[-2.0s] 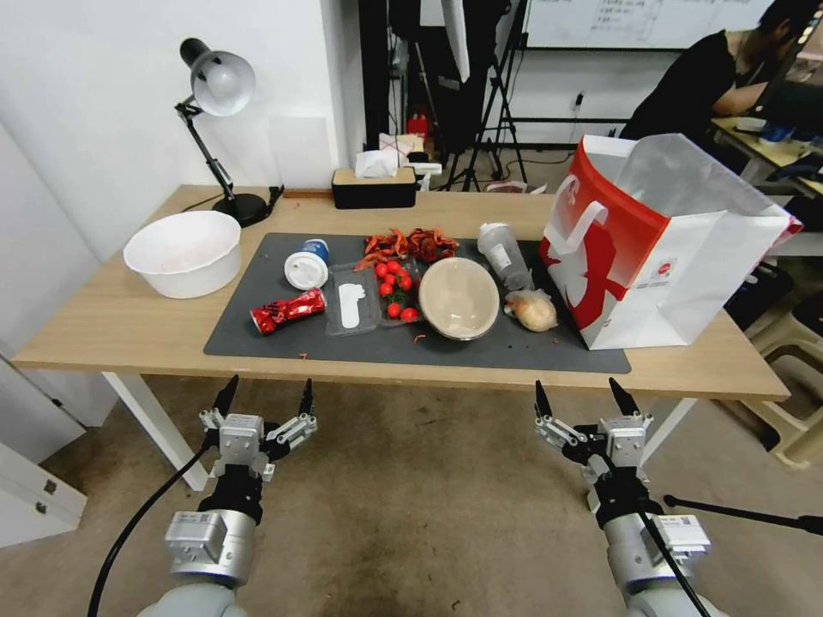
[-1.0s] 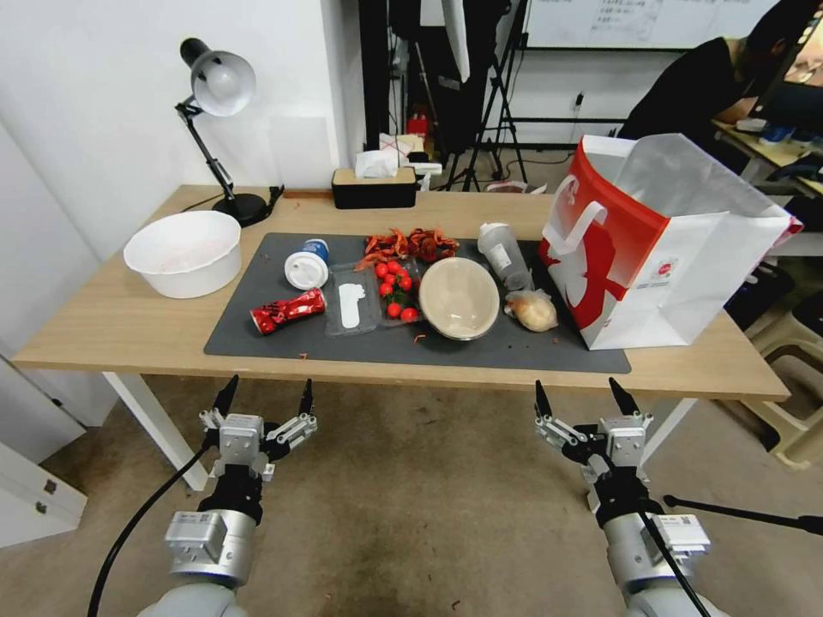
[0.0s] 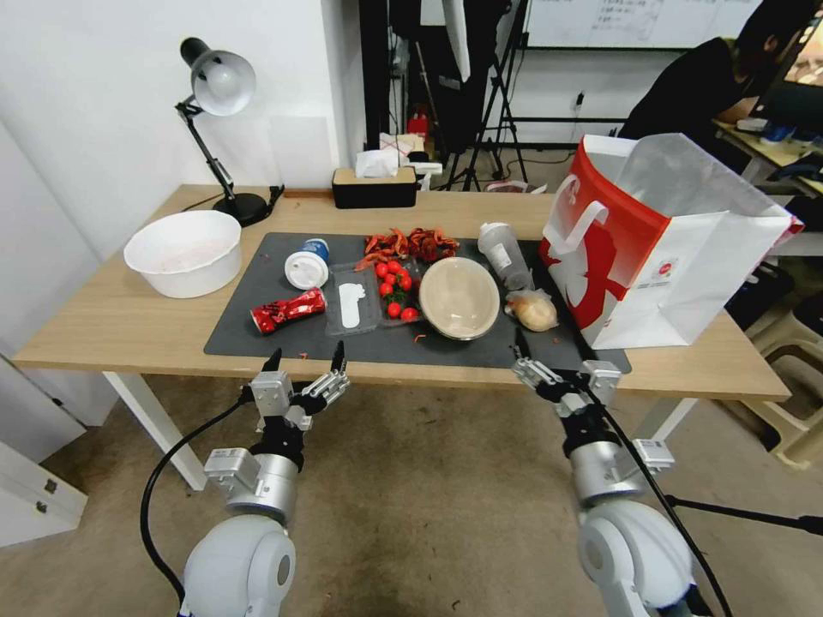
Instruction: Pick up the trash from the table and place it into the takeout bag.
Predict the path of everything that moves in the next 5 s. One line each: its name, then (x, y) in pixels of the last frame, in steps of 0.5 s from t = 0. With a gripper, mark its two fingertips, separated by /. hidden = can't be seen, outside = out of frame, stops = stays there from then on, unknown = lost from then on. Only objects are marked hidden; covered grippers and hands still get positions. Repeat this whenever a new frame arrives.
beige disposable bowl with lid: (459, 298) (459, 298) (459, 298) (459, 297) (460, 287) (503, 228) (646, 97) (697, 125) (720, 177) hidden hidden
robot's right gripper: (569, 337)/(514, 330) (497, 349)/(464, 328) (477, 341)/(451, 315) (462, 333)/(449, 320) (460, 332)/(460, 332) (497, 290)/(497, 290) (653, 177)/(653, 177) (704, 186)/(703, 186) (724, 194)/(701, 183) (741, 193)/(687, 166) (651, 198)/(586, 199)

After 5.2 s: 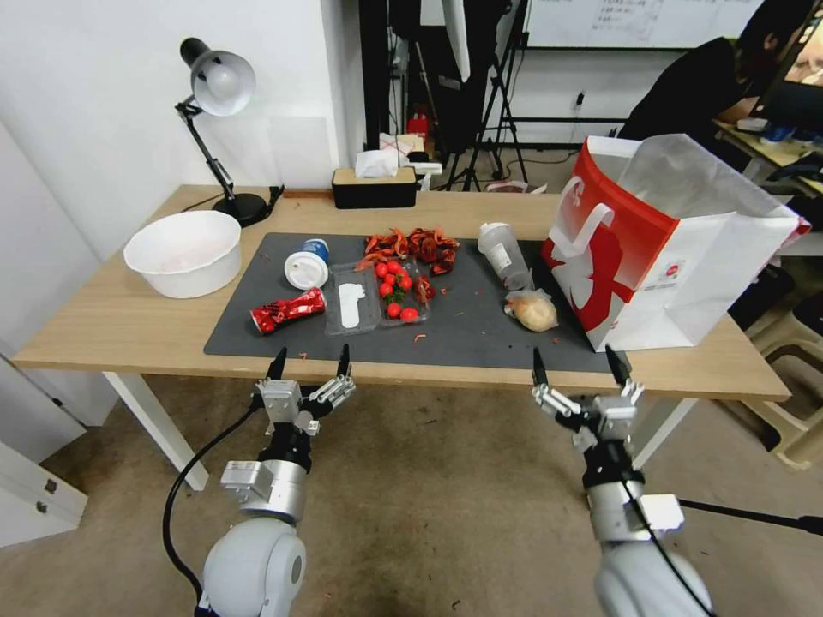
bun in clear plastic bag: (531, 310) (531, 310) (531, 310) (531, 310) (531, 308) (529, 296) (545, 236) (670, 148) (700, 148) hidden hidden
robot's right gripper: (606, 317)/(536, 326) (596, 389)/(529, 388) (604, 338)/(541, 331) (581, 322)/(527, 311) (560, 312)/(522, 303) (541, 314)/(531, 311) (545, 241)/(541, 240) (692, 143)/(688, 141) (727, 151)/(711, 140) (735, 180)/(688, 146) (745, 175)/(691, 135)

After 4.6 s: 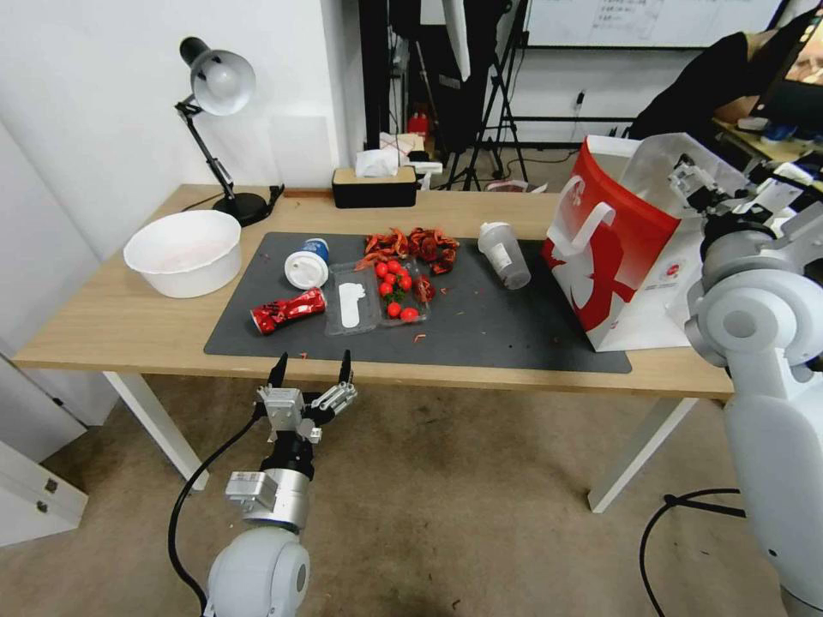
robot's right gripper: (739, 185)/(686, 149) (726, 142)/(682, 101) (616, 233)/(545, 243) (579, 348)/(512, 356) (580, 366)/(514, 368) (574, 326)/(513, 322) (561, 265)/(509, 256) (543, 248)/(496, 237) (536, 256)/(490, 247) (528, 264)/(488, 255) (519, 265)/(500, 261)

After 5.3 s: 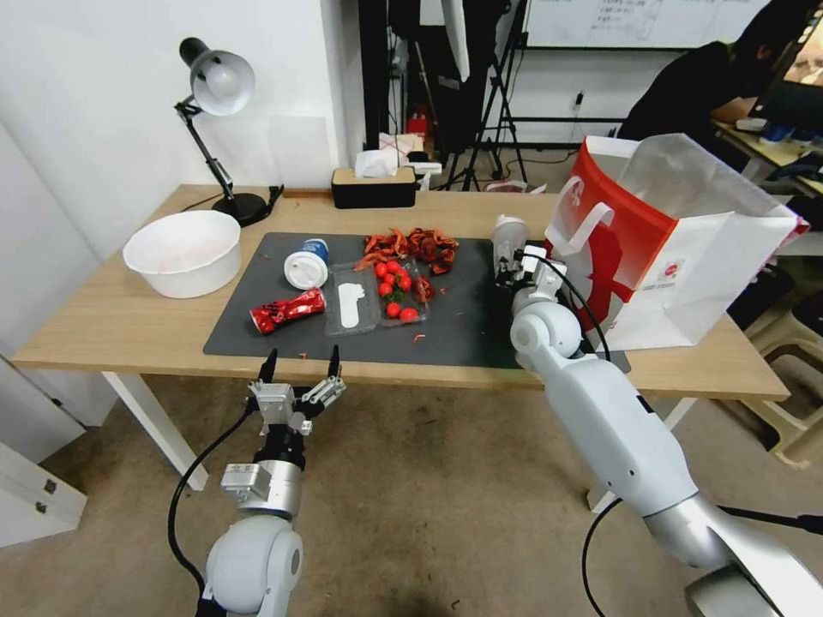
clear plastic cup with white lid: (509, 249) (502, 231) (501, 166) (632, 94) (683, 108) hidden hidden hidden hidden hidden hidden
robot's left gripper: (279, 351)/(337, 348) (278, 352)/(336, 348) (280, 352)/(338, 348) (283, 352)/(341, 349) (284, 353)/(343, 350) (284, 355)/(343, 352) (284, 355)/(343, 353) (284, 355)/(343, 353) (284, 358)/(343, 357) (286, 359)/(345, 359) (269, 327)/(327, 341)
robot's right gripper: (515, 264)/(502, 261) (501, 244)/(498, 243) (494, 188)/(491, 187) (607, 101)/(603, 100) (699, 132)/(686, 131) (716, 118)/(665, 107) (623, 147)/(563, 150) (574, 294)/(509, 311) (603, 362)/(536, 368) (606, 384)/(540, 384) (604, 377)/(537, 378)

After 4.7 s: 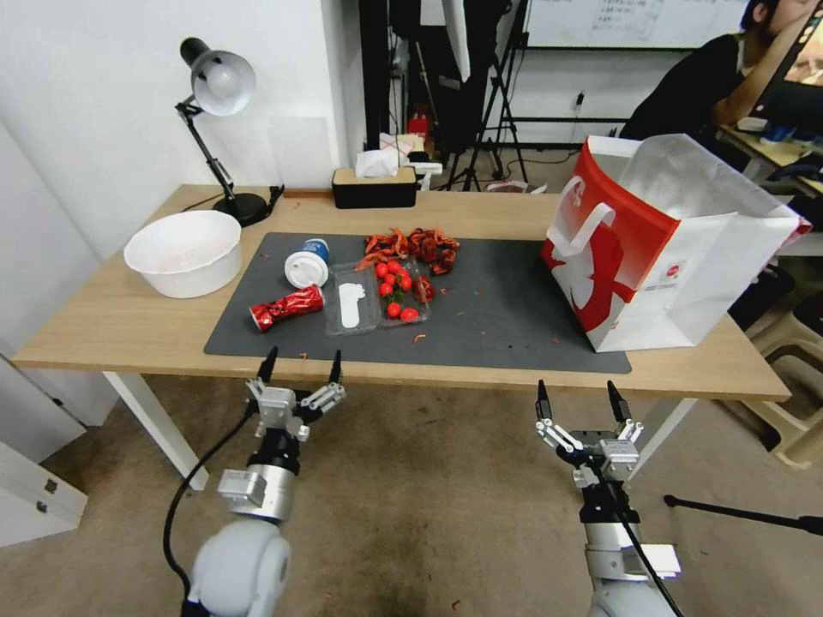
crushed red soda can: (287, 307) (287, 307) (287, 307) (287, 307) (316, 277) (345, 248) (410, 209) (489, 183) (571, 167) (654, 151) hidden
robot's left gripper: (280, 351)/(340, 354) (272, 315)/(324, 335) (245, 301)/(288, 329) (255, 302)/(283, 324) (269, 300)/(288, 316) (316, 248)/(336, 268) (383, 210)/(401, 231) (478, 146)/(496, 170) (572, 129)/(590, 155) (643, 119)/(660, 147) (614, 132)/(638, 176)
robot's right gripper: (607, 383)/(541, 383) (603, 375)/(537, 375) (600, 371)/(535, 371) (594, 365)/(534, 365) stops

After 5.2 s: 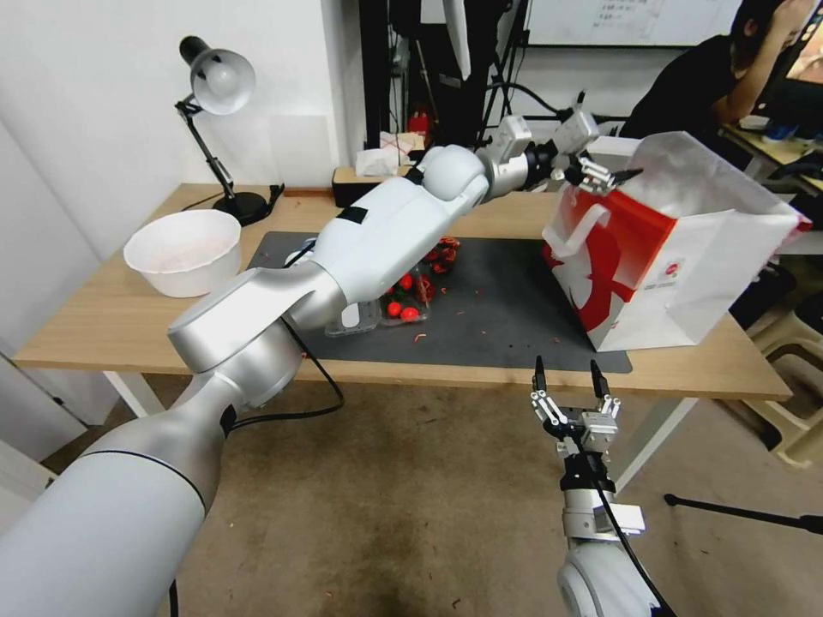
robot's left gripper: (612, 128)/(641, 179) (503, 112)/(539, 151) (385, 152)/(425, 181) (301, 219)/(349, 237) (271, 257)/(323, 269) (237, 327)/(296, 329) (243, 336)/(300, 340) (263, 304)/(316, 309) (267, 260)/(315, 262) (280, 254)/(325, 255) (286, 259)/(329, 260)
robot's right gripper: (590, 364)/(538, 360) (590, 362)/(537, 359) (582, 361)/(530, 358) stops

